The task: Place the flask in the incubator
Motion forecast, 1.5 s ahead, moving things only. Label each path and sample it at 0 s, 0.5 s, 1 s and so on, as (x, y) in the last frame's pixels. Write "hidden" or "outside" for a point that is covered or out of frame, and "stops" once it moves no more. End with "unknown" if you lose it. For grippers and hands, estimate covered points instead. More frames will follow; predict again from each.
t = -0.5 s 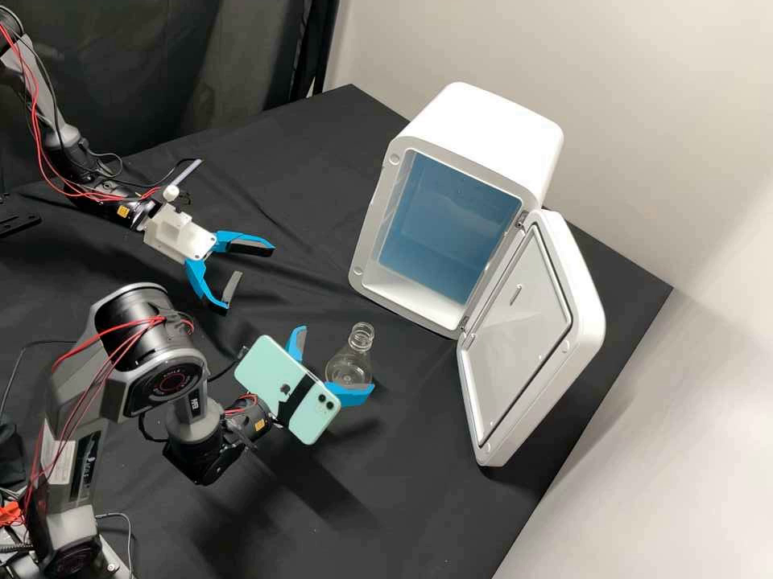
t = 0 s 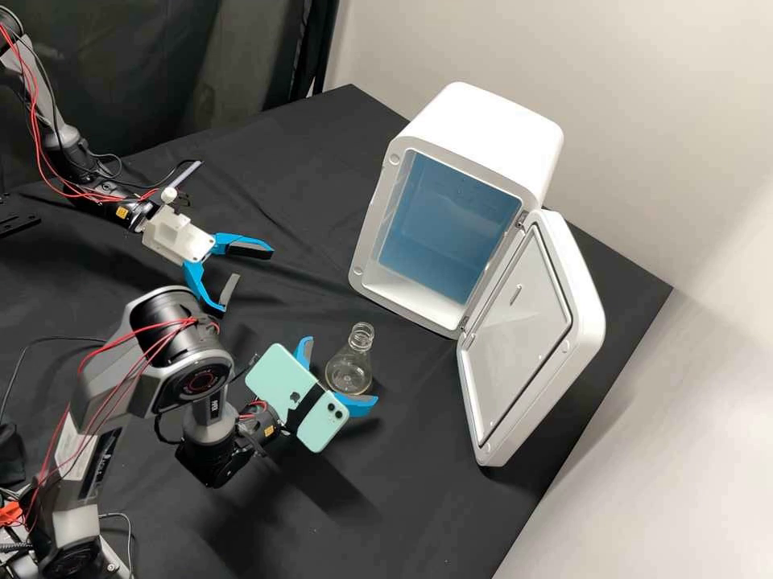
robot's right gripper: (334, 379) (341, 376) (355, 375) (362, 376)

